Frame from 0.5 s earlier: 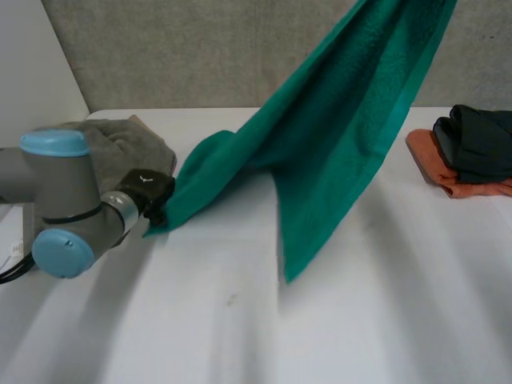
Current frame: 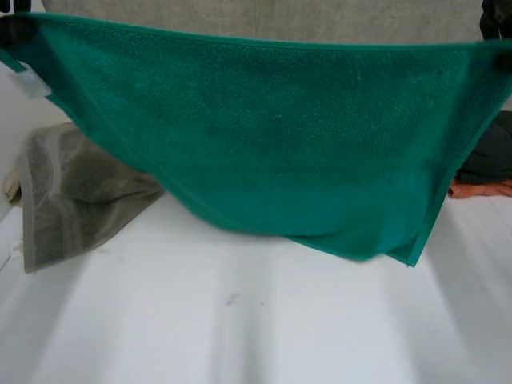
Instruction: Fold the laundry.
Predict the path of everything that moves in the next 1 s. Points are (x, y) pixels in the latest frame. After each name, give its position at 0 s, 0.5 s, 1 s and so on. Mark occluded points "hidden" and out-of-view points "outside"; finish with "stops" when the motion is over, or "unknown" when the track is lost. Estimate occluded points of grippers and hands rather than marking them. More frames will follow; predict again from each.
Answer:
teal towel: (277, 127) (274, 114) (266, 108)
robot's left hand: outside outside (78, 46)
robot's right hand: outside outside (441, 46)

